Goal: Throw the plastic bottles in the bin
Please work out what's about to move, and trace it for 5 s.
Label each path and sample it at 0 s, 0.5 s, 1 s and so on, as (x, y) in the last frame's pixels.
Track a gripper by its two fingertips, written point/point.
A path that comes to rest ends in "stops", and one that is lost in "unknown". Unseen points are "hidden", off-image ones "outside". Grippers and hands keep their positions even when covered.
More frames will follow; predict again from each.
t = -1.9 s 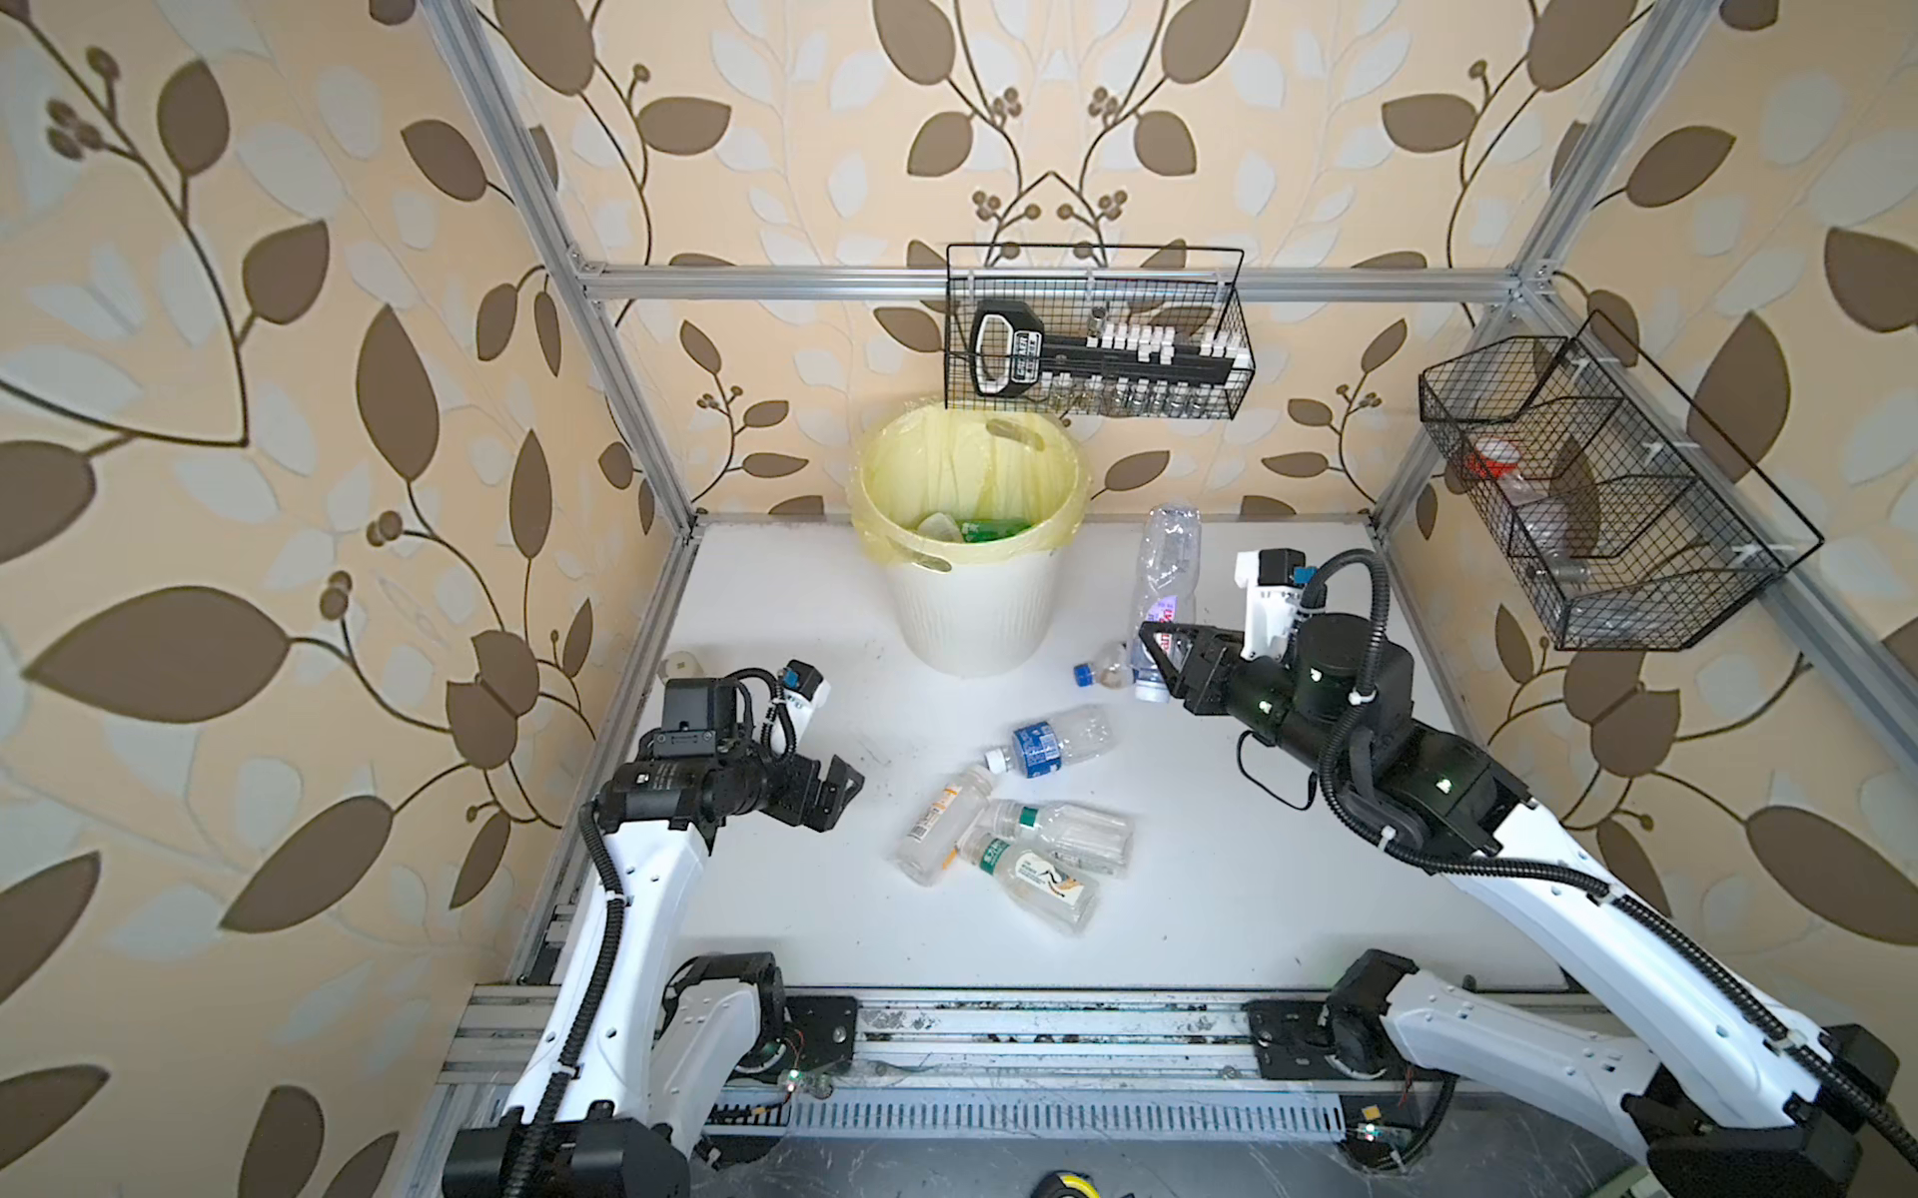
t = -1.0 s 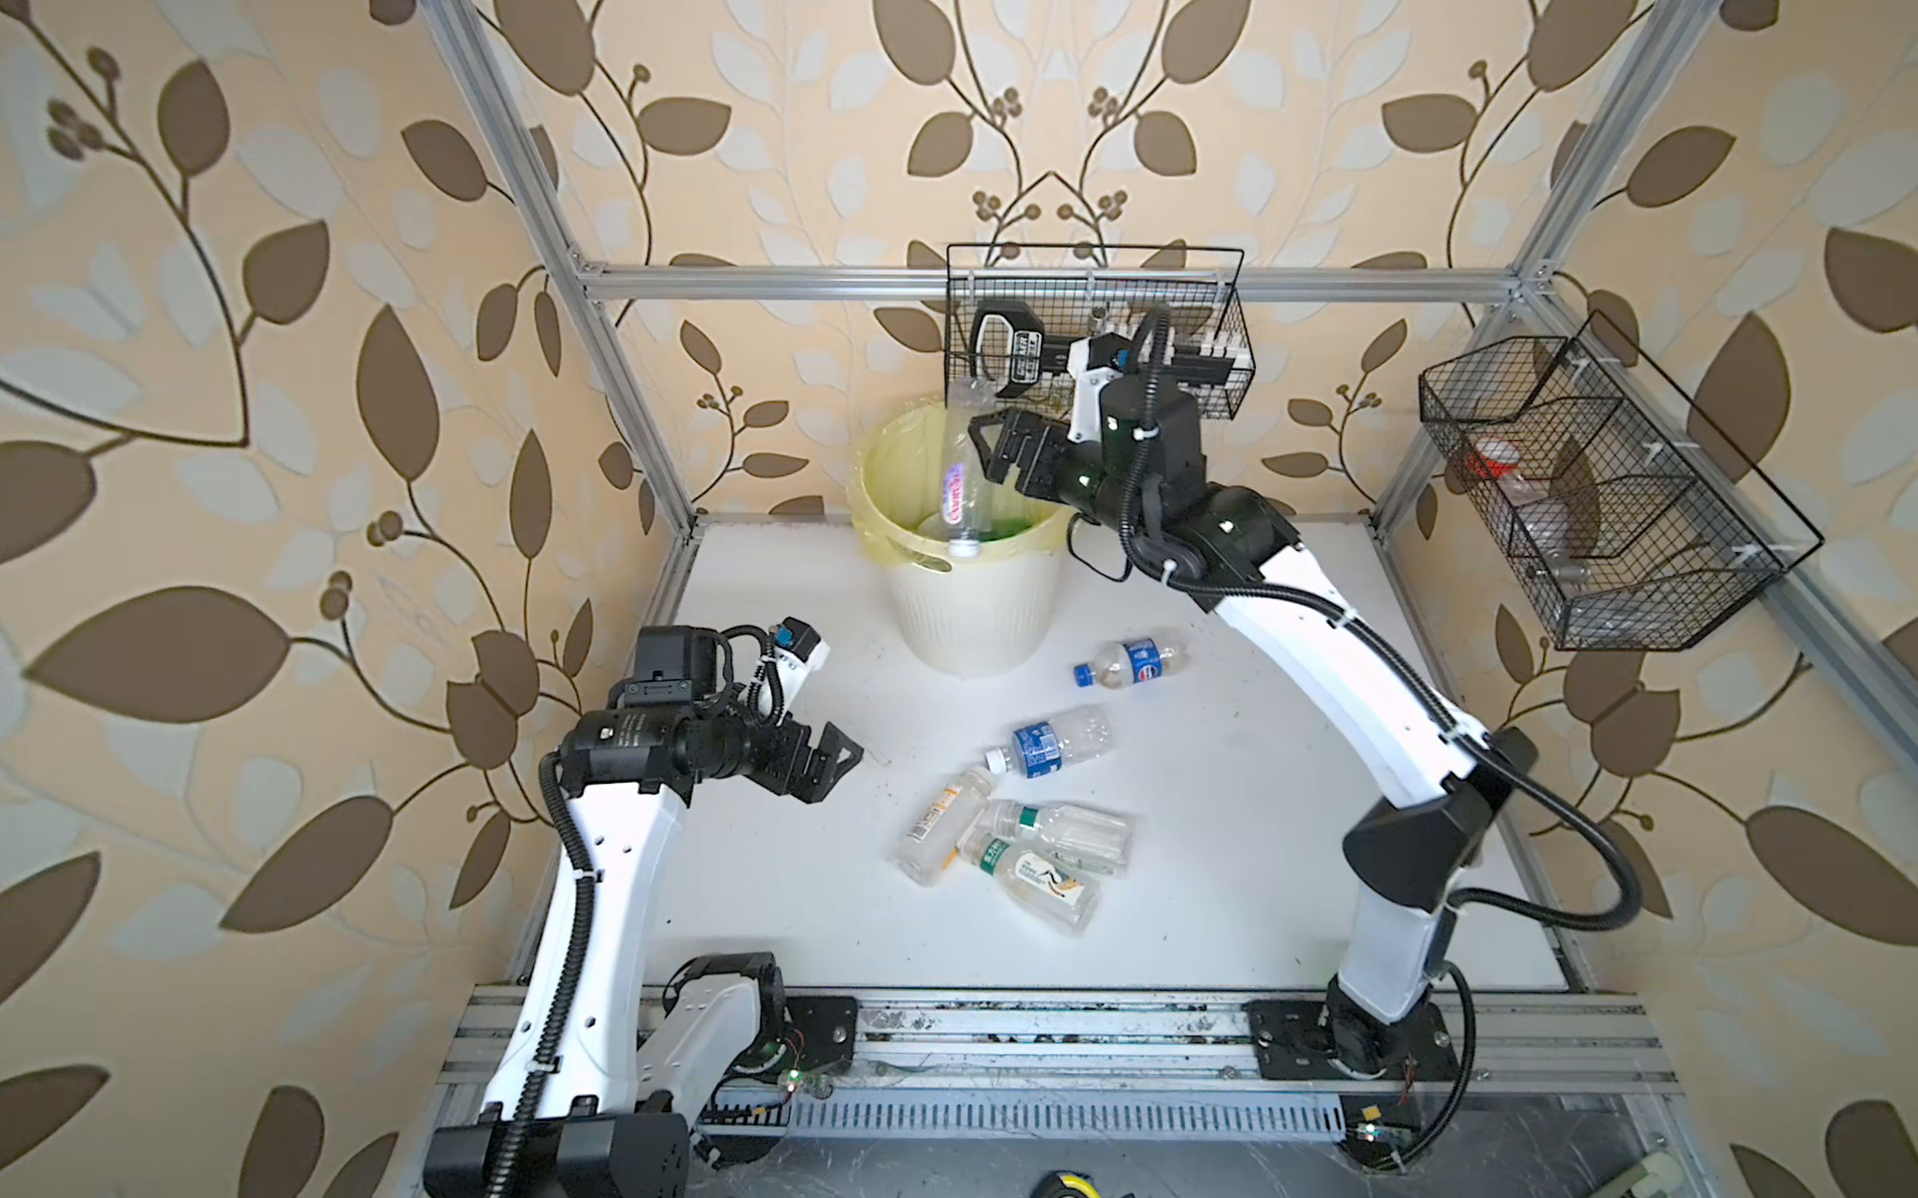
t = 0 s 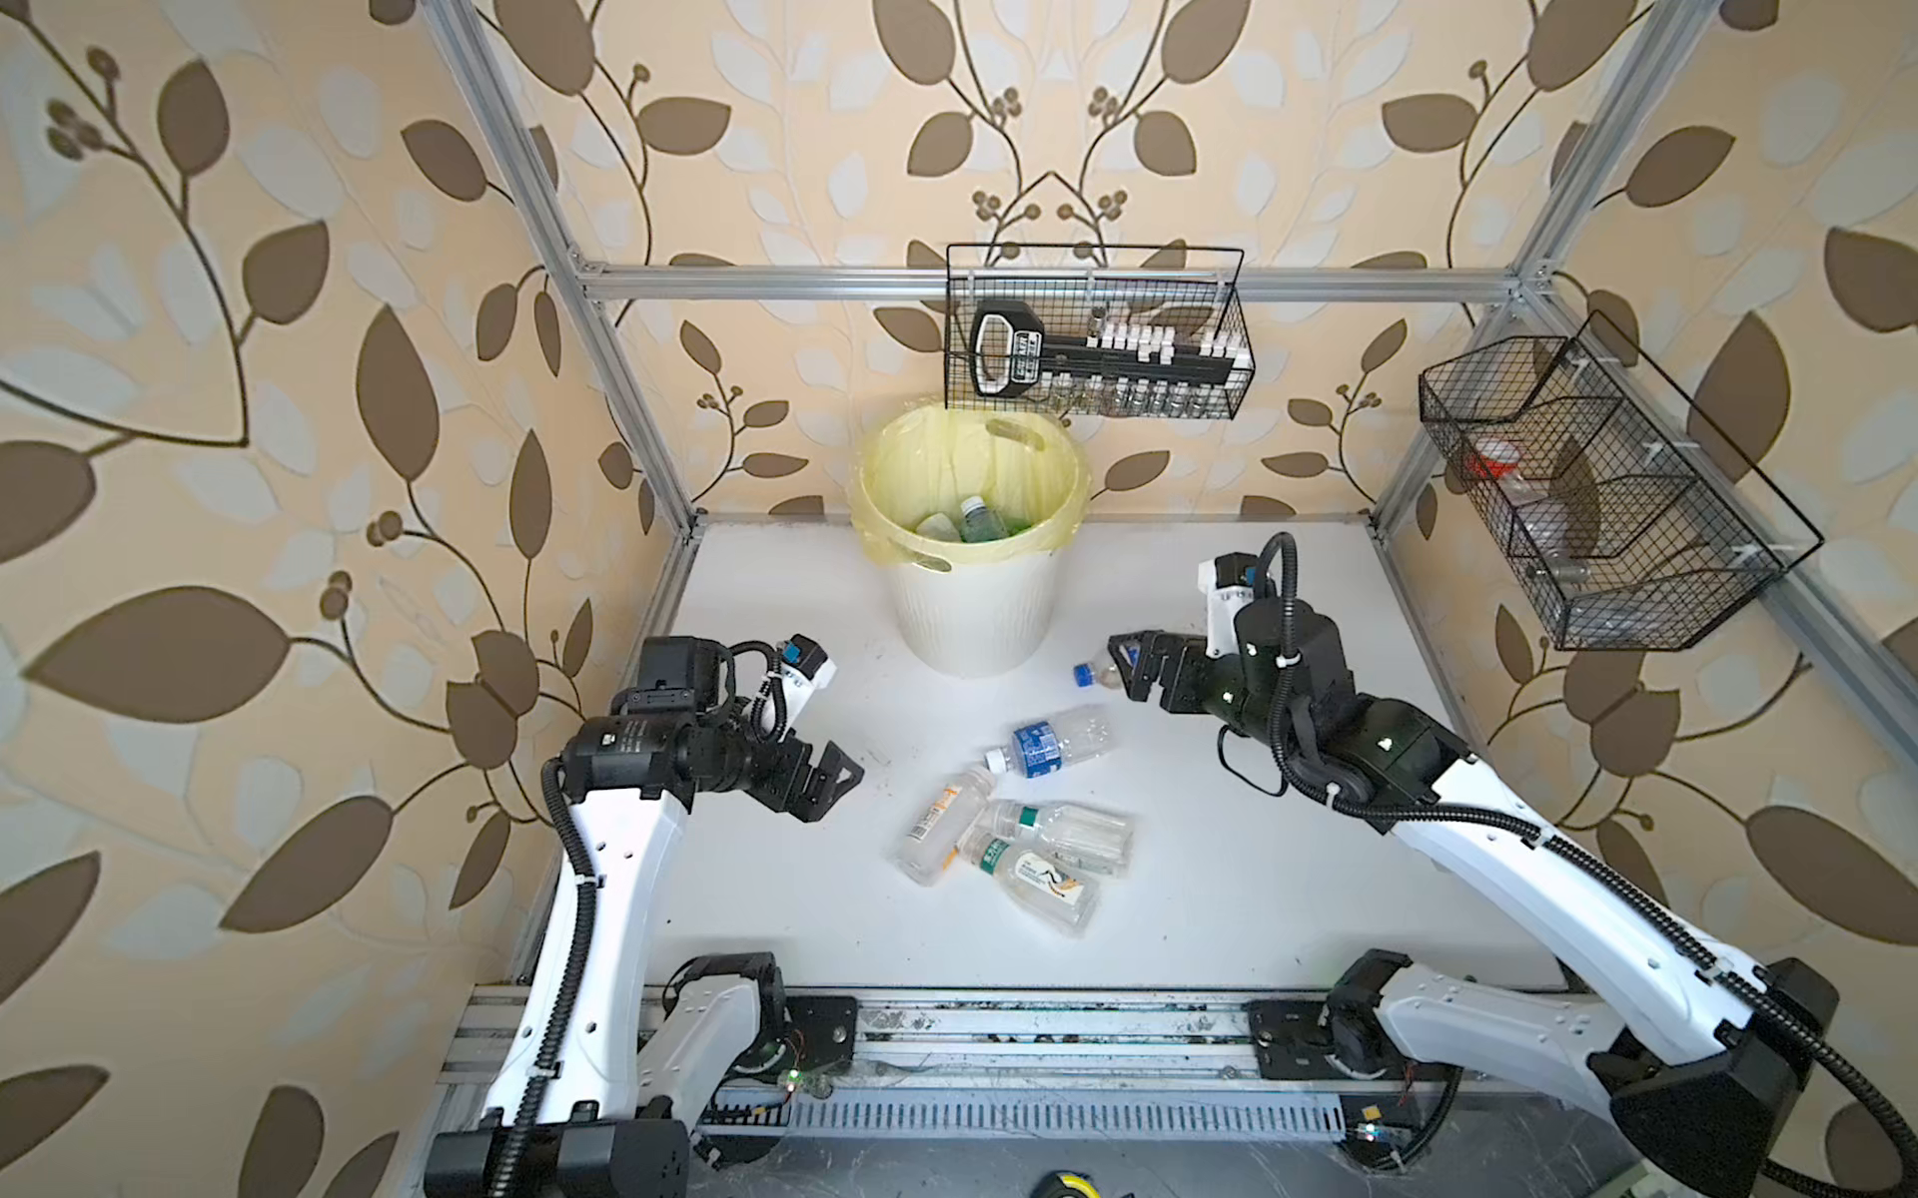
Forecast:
clear bottle with orange label: (944, 824) (944, 824) (944, 824) (944, 824) (944, 824) (944, 824) (940, 824) (936, 824) (935, 822) (939, 803) (939, 769)
left gripper: (863, 773)/(818, 821) (877, 783)/(829, 827) (899, 791)/(851, 831) (914, 767)/(883, 806) (951, 770)/(921, 819) (978, 785)/(946, 833) (983, 794)/(950, 837) (983, 801)/(950, 838) (981, 799)/(950, 837) (980, 780)/(950, 821) (980, 750)/(948, 792)
right gripper: (1109, 641)/(1133, 698) (1120, 689)/(1147, 743) (1145, 731)/(1170, 785) (1157, 739)/(1180, 792) (1162, 740)/(1181, 794) (1170, 737)/(1188, 791) (1177, 739)/(1195, 793) stops

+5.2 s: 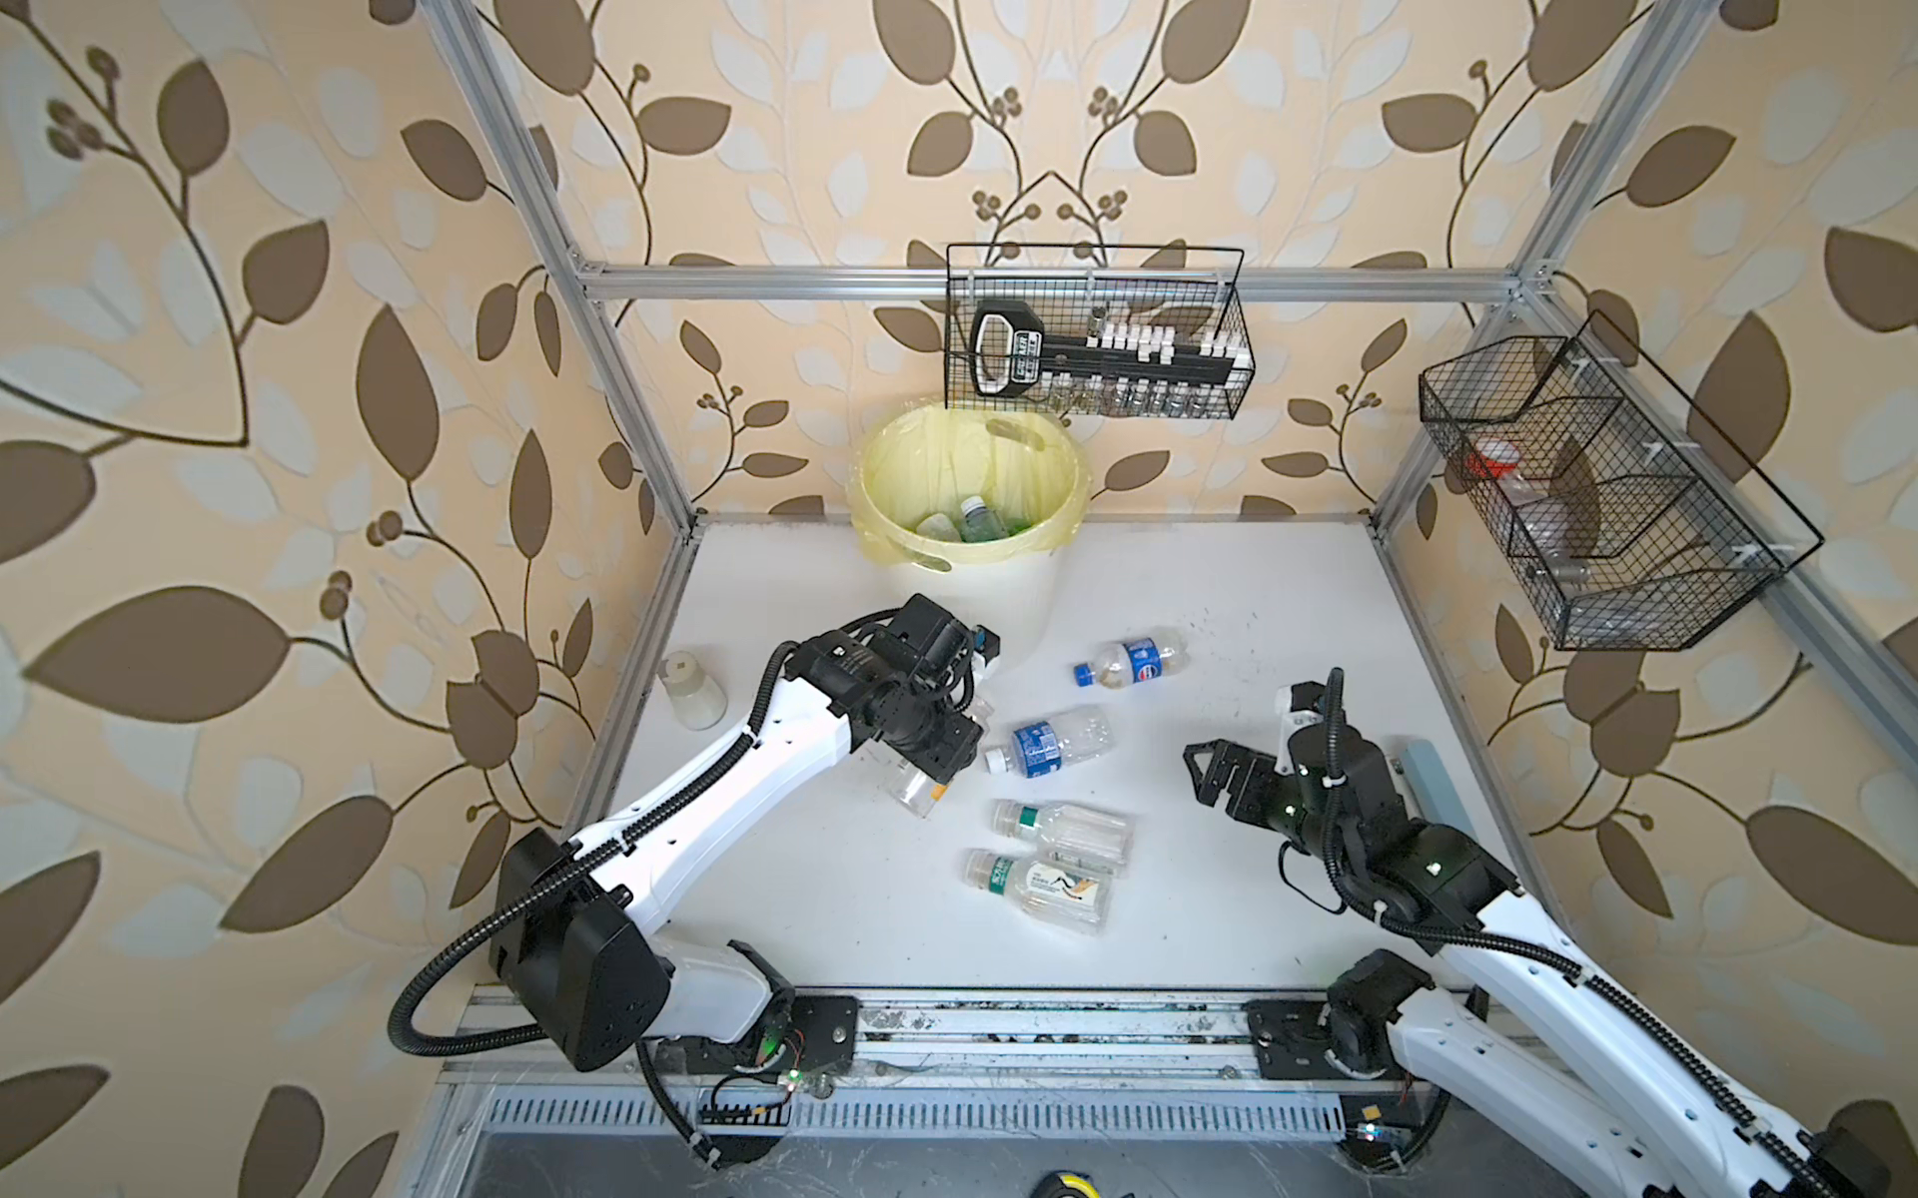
clear bottle with orange label: (938, 755) (906, 714) (873, 672) (842, 624) (791, 575) (809, 602) (914, 437) (967, 510) (977, 524) stops
left gripper: (980, 737)/(947, 779) (946, 696)/(916, 741) (913, 654)/(885, 704) (879, 609)/(858, 653) (818, 557)/(797, 593) (833, 584)/(806, 623) (944, 413)/(917, 452) (897, 423)/(872, 492) (909, 526)/(878, 589) (908, 625)/(875, 679) (900, 698)/(867, 751)
right gripper: (1184, 752)/(1202, 803) (1181, 752)/(1199, 803) (1179, 752)/(1197, 803) (1176, 752)/(1196, 803) (1175, 752)/(1196, 803) (1175, 752)/(1196, 803) (1181, 758)/(1199, 809) (1191, 758)/(1211, 809) (1190, 772)/(1216, 830) (1160, 802)/(1189, 866) (1127, 822)/(1157, 888)

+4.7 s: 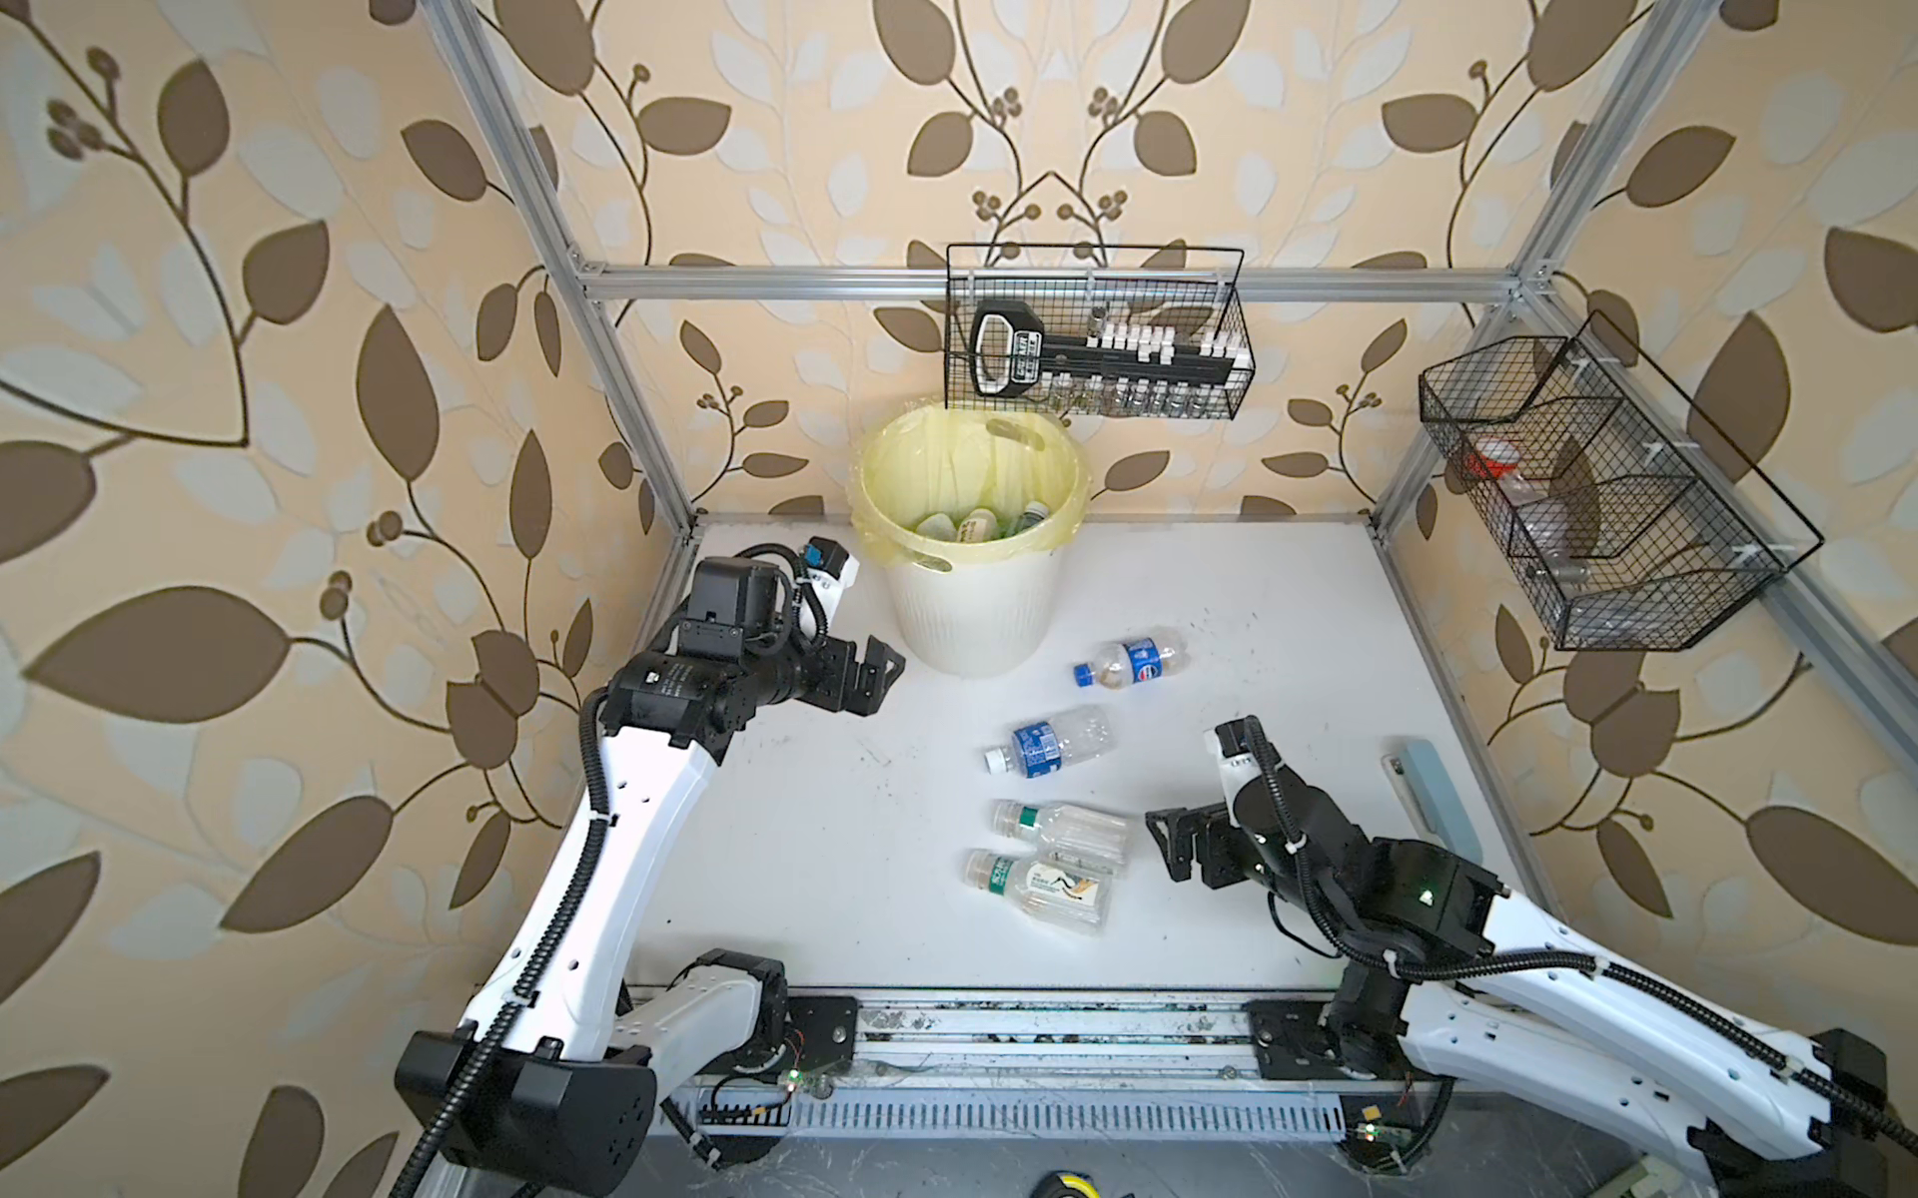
green-banded bottle with picture label: (1037, 887) (1037, 887) (1037, 887) (1037, 887) (1037, 887) (1037, 887) (1037, 887) (1037, 887) (1040, 878) (1036, 850) (1049, 795)
left gripper: (905, 662)/(872, 713) (896, 722)/(863, 776) (902, 773)/(863, 821) (905, 785)/(860, 830) (899, 782)/(854, 830) (896, 782)/(851, 830) stops
right gripper: (1145, 815)/(1175, 881) (1115, 827)/(1145, 893) (1097, 845)/(1127, 910) (1076, 863)/(1109, 925) (1052, 881)/(1088, 940) (1037, 893)/(1073, 949) (1025, 910)/(1064, 964) (1030, 910)/(1066, 962) (1032, 909)/(1069, 958) (1029, 884)/(1072, 939) (1040, 832)/(1085, 891)

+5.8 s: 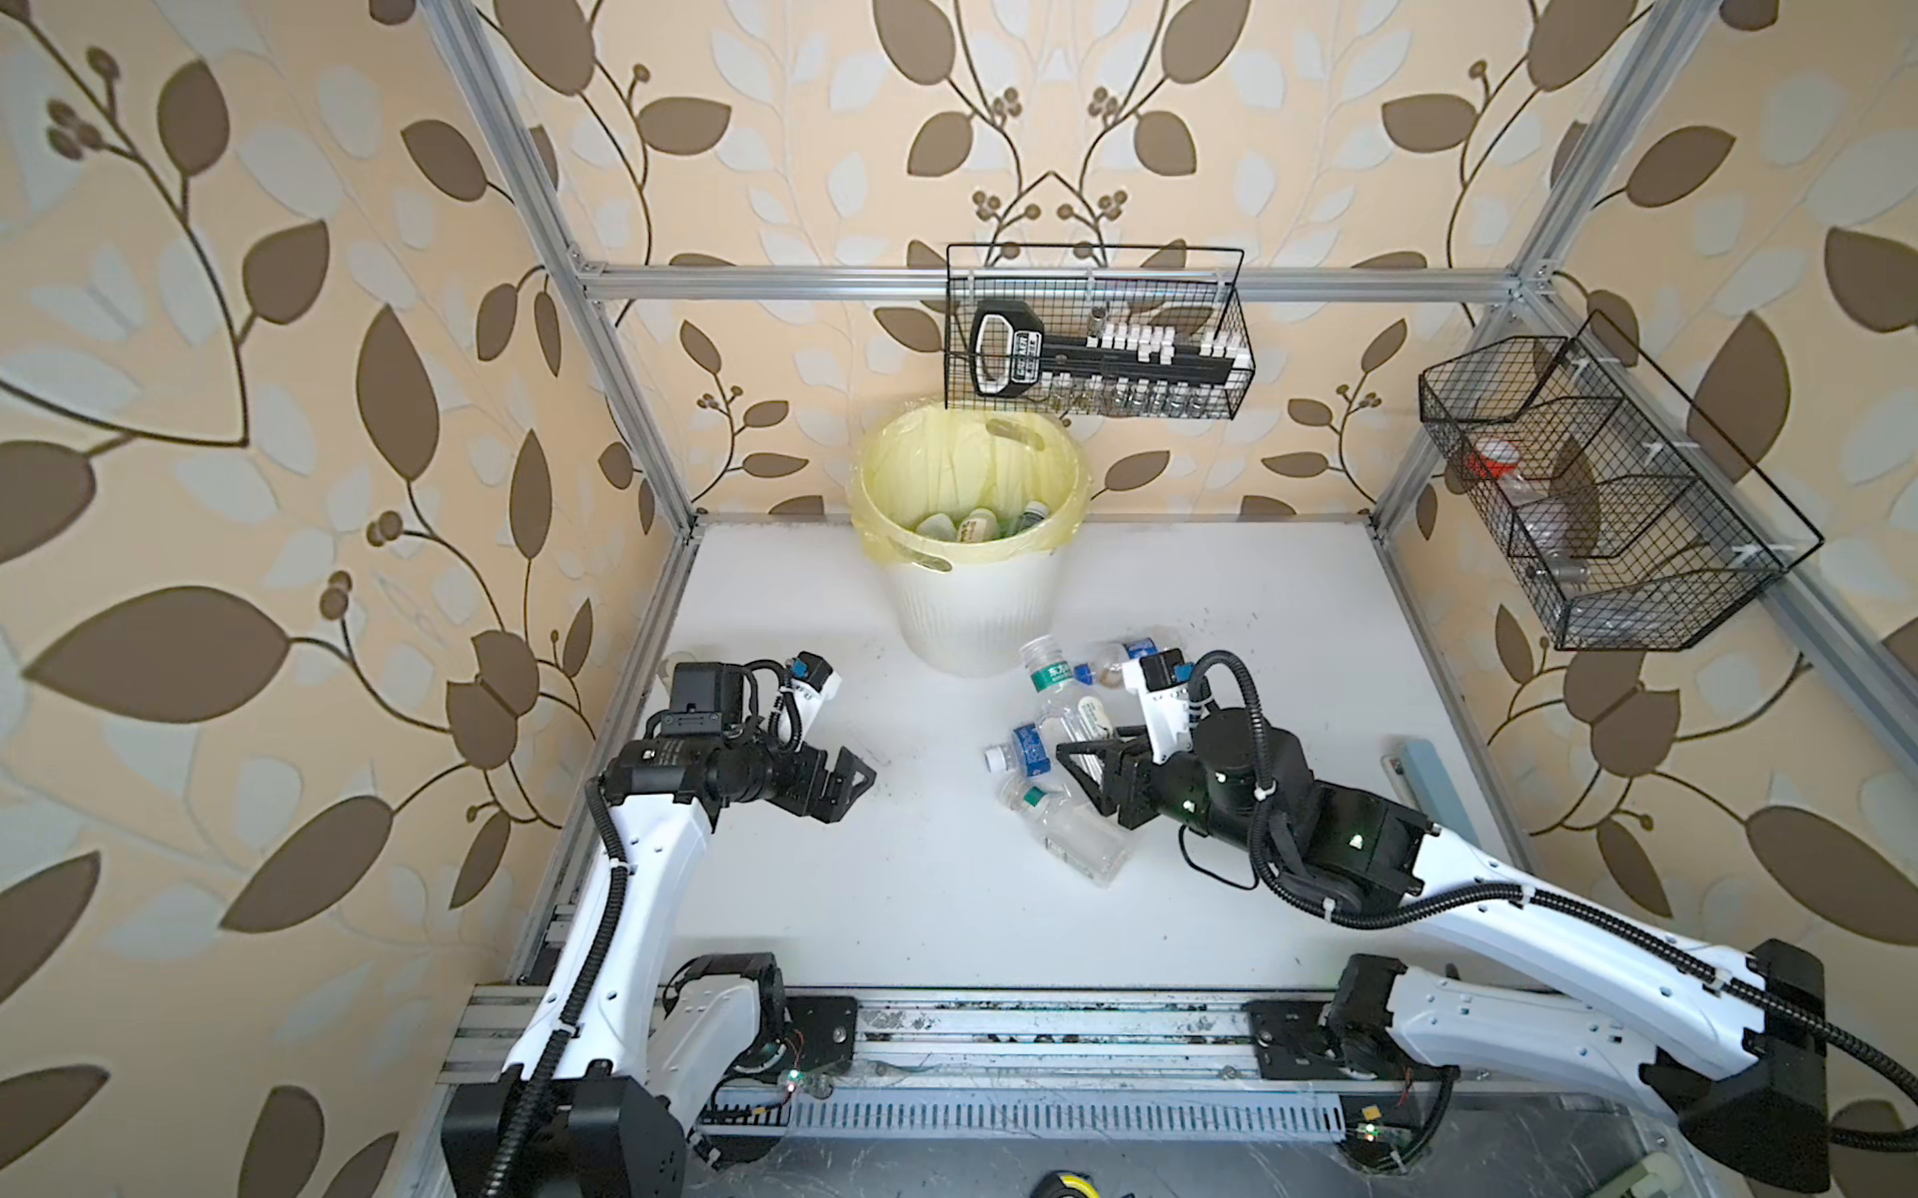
green-banded bottle with picture label: (1070, 707) (1125, 637) (1127, 612) (1045, 487) (935, 497) stops
left gripper: (875, 776)/(833, 821) (866, 773)/(830, 817) (866, 772)/(827, 815) (864, 769)/(822, 815) (854, 767)/(809, 818) (864, 744)/(814, 800) (893, 749)/(832, 804) (940, 769)/(877, 806) (996, 810)/(932, 828) (1056, 833)/(987, 841) (1094, 866)/(1025, 869)
right gripper: (1058, 749)/(1106, 815) (1105, 679)/(1152, 742) (1108, 654)/(1153, 717) (1037, 521)/(1078, 584) (995, 488)/(1031, 551) (1085, 576)/(1121, 646) (1144, 641)/(1177, 715) (1183, 696)/(1211, 766) (1197, 730)/(1221, 796) (1218, 739)/(1241, 808) (1238, 749)/(1259, 818)

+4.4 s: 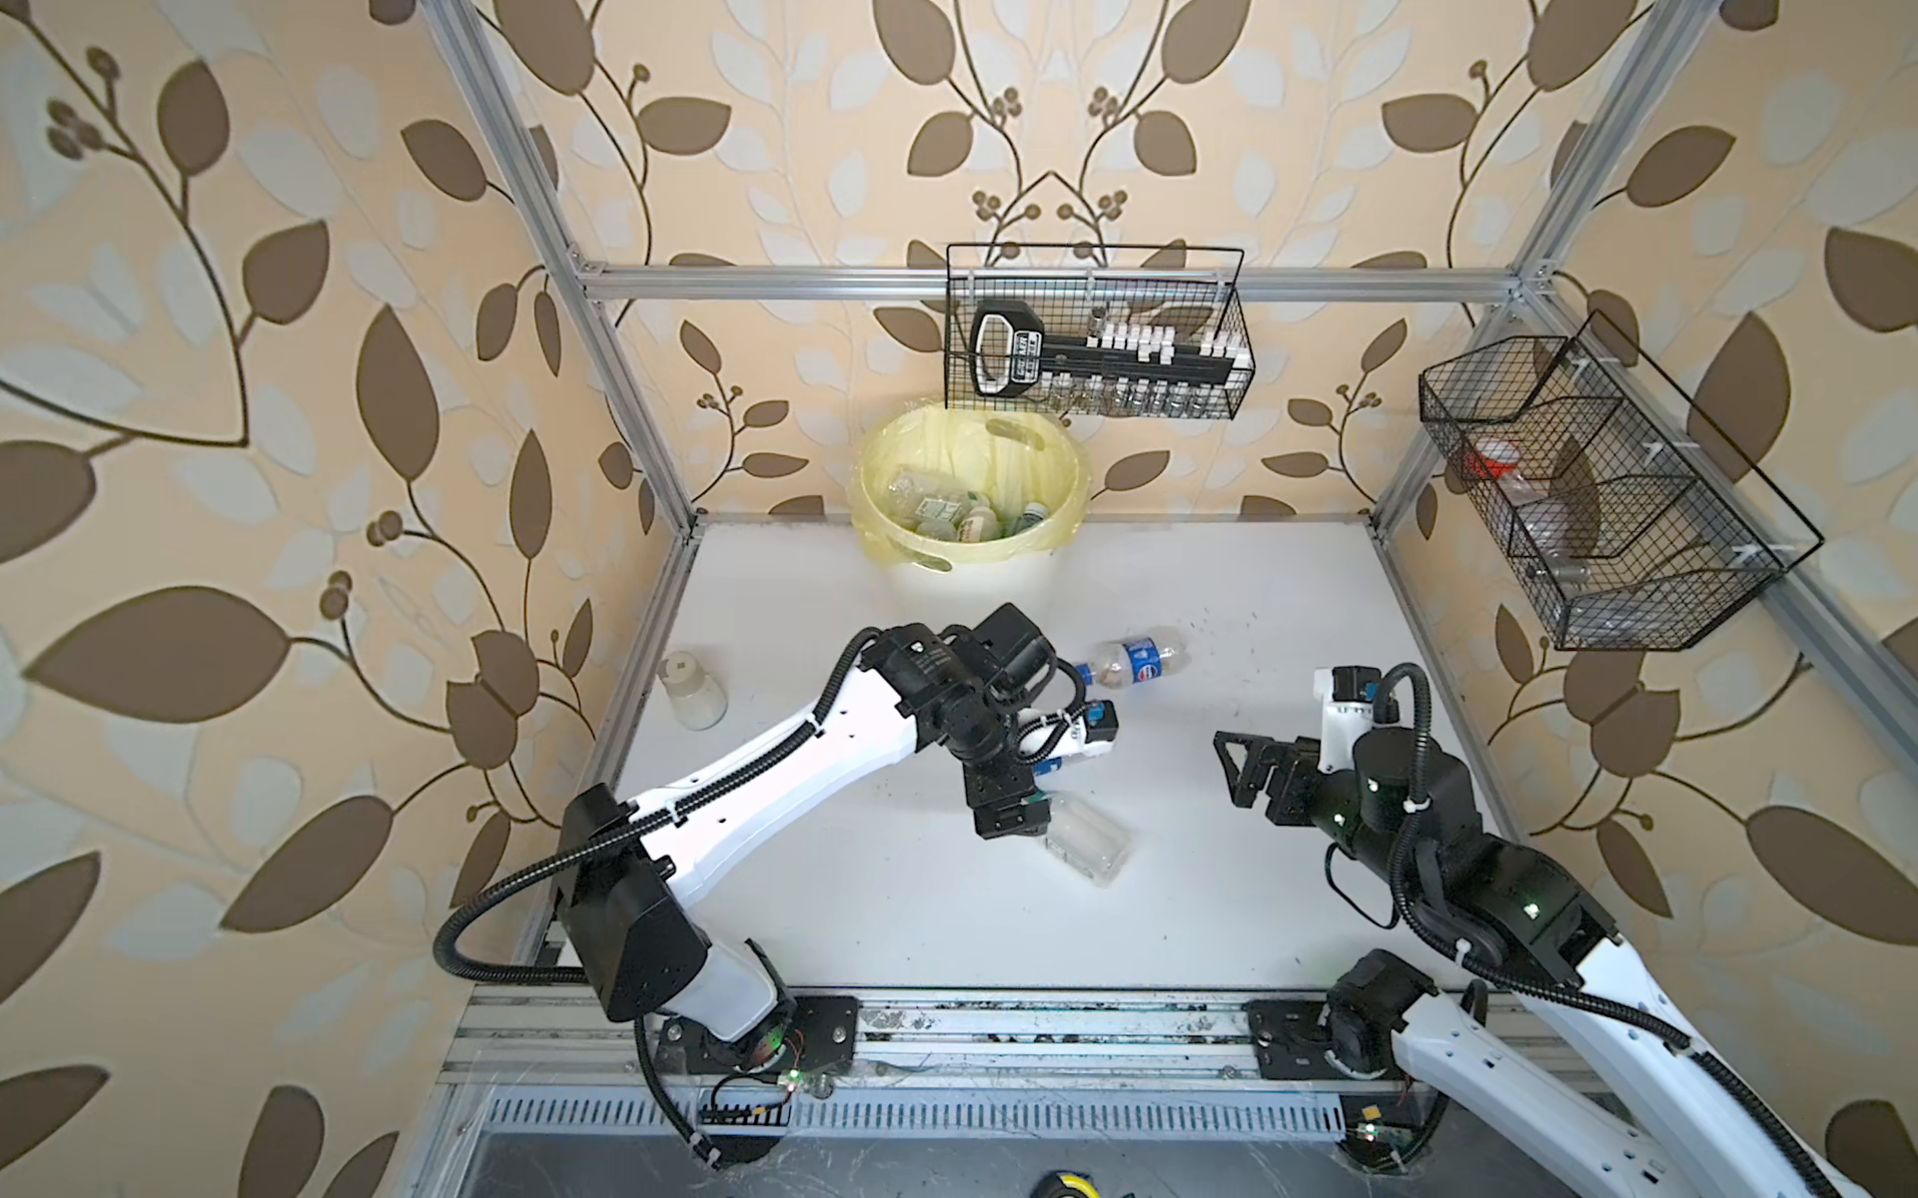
clear bottle with green neck band: (1070, 830) (1070, 830) (1070, 830) (1070, 830) (1066, 838) (1075, 842) (1076, 846) (1051, 802) (1014, 754) (957, 714) (893, 680)
left gripper: (1049, 827)/(980, 836) (1086, 859)/(1017, 863) (1096, 875)/(1027, 873) (1097, 887)/(1030, 882) (1095, 890)/(1033, 884) (1114, 873)/(1057, 873) (1125, 865)/(1071, 868) (1102, 813)/(1050, 825) (1063, 756)/(1017, 780) (1006, 711)/(964, 744) (943, 669)/(907, 710)
right gripper: (1214, 737)/(1238, 806) (1234, 747)/(1255, 816) (1245, 751)/(1264, 822) (1249, 757)/(1267, 828) (1254, 760)/(1274, 832) (1252, 761)/(1269, 831) (1237, 759)/(1254, 825) (1227, 758)/(1245, 824) (1221, 753)/(1239, 821) (1214, 750)/(1233, 816) (1205, 747)/(1224, 810)

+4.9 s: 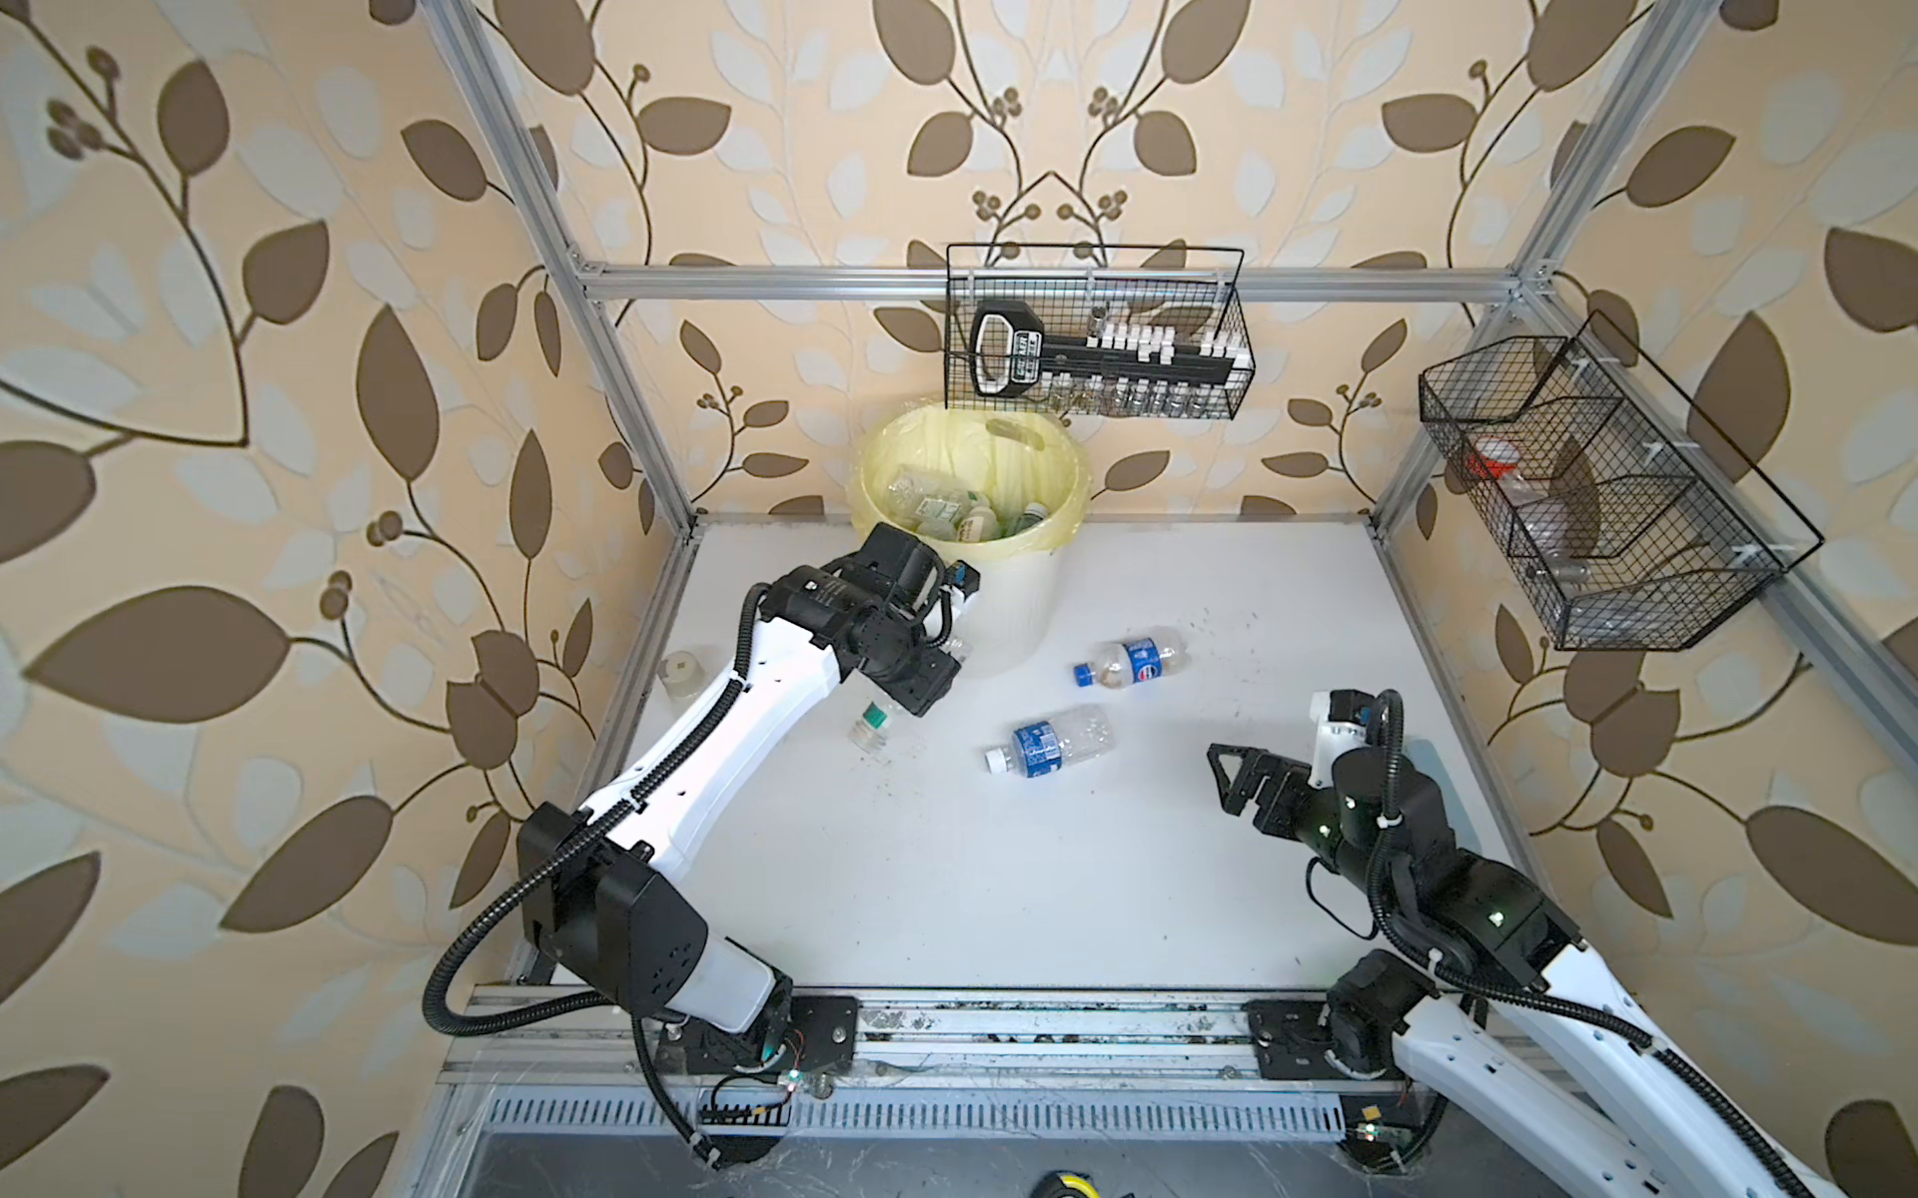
clear bottle with green neck band: (905, 683) (823, 671) (791, 671) (803, 539) (918, 521) (995, 509) stops
left gripper: (956, 677)/(917, 716) (863, 645)/(832, 683) (818, 644)/(779, 683) (830, 515)/(791, 563) (868, 449)/(834, 509) (894, 456)/(862, 522) (908, 595)/(865, 650) (916, 701)/(863, 749) (911, 764)/(856, 813) (909, 780)/(857, 829) (904, 779)/(852, 830)
right gripper: (1208, 749)/(1229, 812) (1183, 740)/(1201, 796) (1169, 728)/(1187, 785) (1169, 725)/(1187, 779) (1178, 719)/(1196, 777) (1185, 717)/(1202, 774) (1200, 725)/(1209, 773) (1206, 726)/(1206, 764) (1190, 705)/(1185, 735) (1171, 685)/(1168, 708) (1150, 660)/(1149, 690)

